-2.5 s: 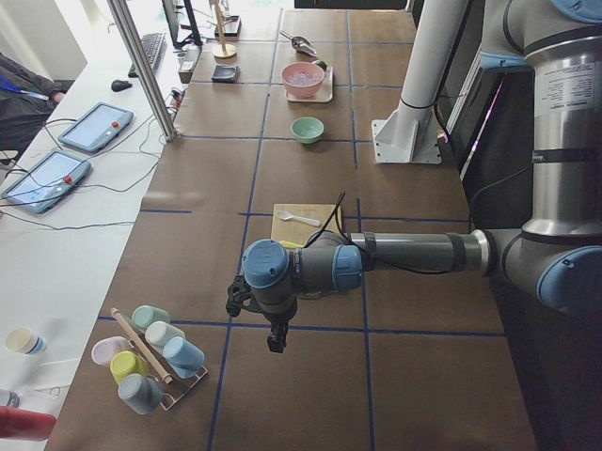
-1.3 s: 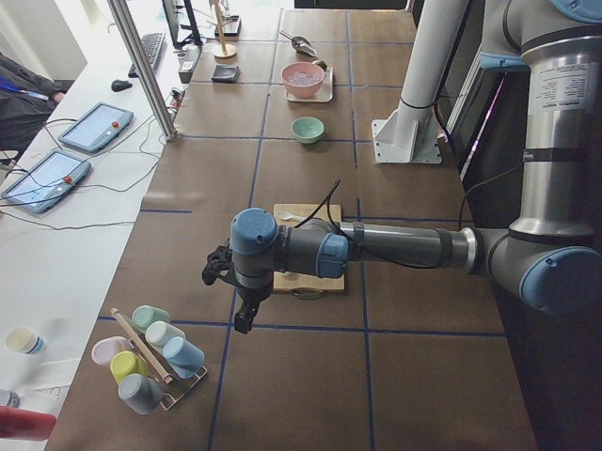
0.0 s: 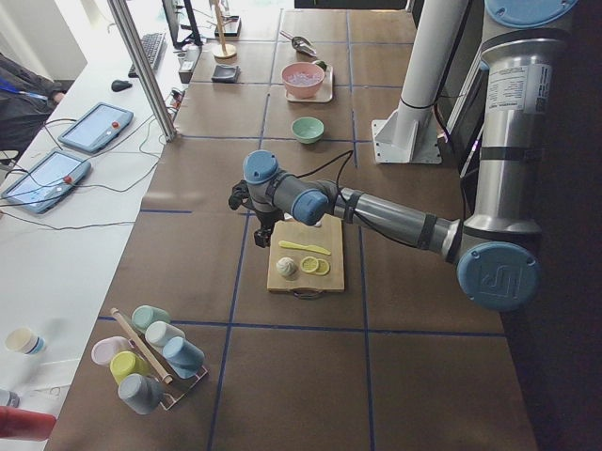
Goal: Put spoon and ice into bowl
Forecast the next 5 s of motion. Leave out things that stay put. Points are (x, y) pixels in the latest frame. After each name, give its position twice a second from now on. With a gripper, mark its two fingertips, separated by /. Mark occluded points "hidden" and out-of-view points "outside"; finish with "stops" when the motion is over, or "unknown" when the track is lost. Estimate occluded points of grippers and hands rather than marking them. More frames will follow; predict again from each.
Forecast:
white spoon: (297, 218) (297, 218) (297, 218) (297, 218) (297, 218) (297, 208) (297, 190) (296, 172) (307, 150) (317, 129) (313, 131)
robot's left gripper: (268, 245)/(281, 221) (288, 232)/(297, 211) (300, 229)/(309, 209) (299, 227)/(307, 209) (300, 227)/(305, 215) (302, 223)/(304, 219) (296, 204)/(298, 200) (301, 176)/(303, 173) (310, 150)/(313, 147) (320, 133)/(322, 131) (316, 130)/(319, 127)

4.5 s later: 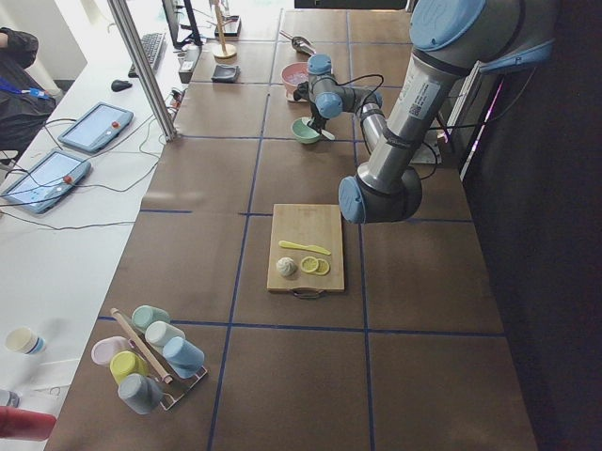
robot's left gripper: (320, 134)/(322, 131) (316, 130)/(319, 127) (307, 133)/(320, 121) (293, 151)/(307, 138) (274, 188)/(286, 171) (269, 249)/(279, 227) (261, 299)/(274, 270) (265, 309)/(277, 277) stops
robot's right gripper: (323, 9)/(321, 1) (323, 9)/(322, 2) (323, 9)/(322, 2) (322, 9)/(320, 1) (321, 9)/(319, 2) (320, 10)/(318, 3) (314, 14)/(310, 8) (306, 27)/(304, 21) (305, 57)/(305, 48) (306, 79)/(305, 69) (307, 85)/(306, 76)

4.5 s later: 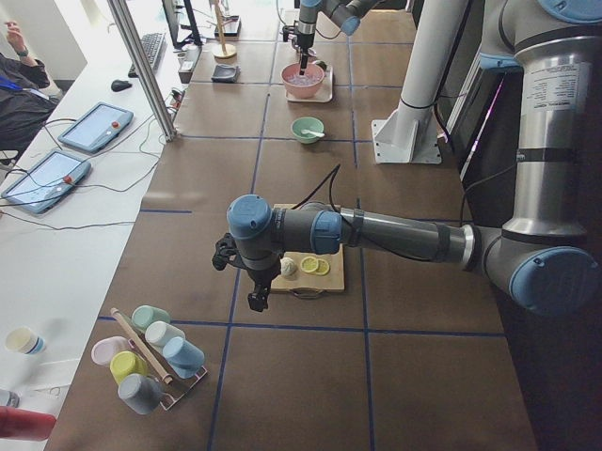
clear ice cube: (303, 80) (303, 80) (303, 80) (301, 81) (297, 83) (295, 104) (299, 117) (302, 127) (304, 128) stops
robot's right gripper: (306, 78)/(306, 68) (307, 85)/(306, 75) (308, 86)/(307, 80) (307, 84)/(307, 81) (302, 88)/(303, 85) (299, 107)/(301, 104) (304, 126)/(306, 123) (307, 131)/(309, 128) (307, 133)/(310, 129) (304, 134)/(312, 122) (298, 124)/(305, 112)

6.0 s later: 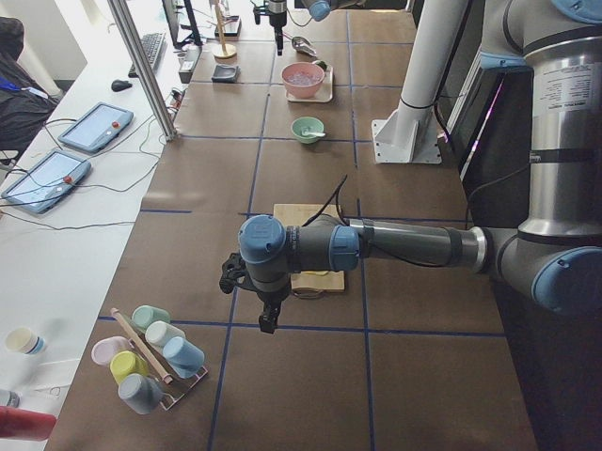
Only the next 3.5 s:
robot's left gripper: (274, 326)/(284, 292) (277, 332)/(287, 297) (286, 335)/(295, 300) (290, 339)/(298, 304) stops
robot's right gripper: (285, 59)/(283, 48) (295, 31)/(291, 21) (311, 13)/(307, 4) (321, 9)/(319, 1) stops

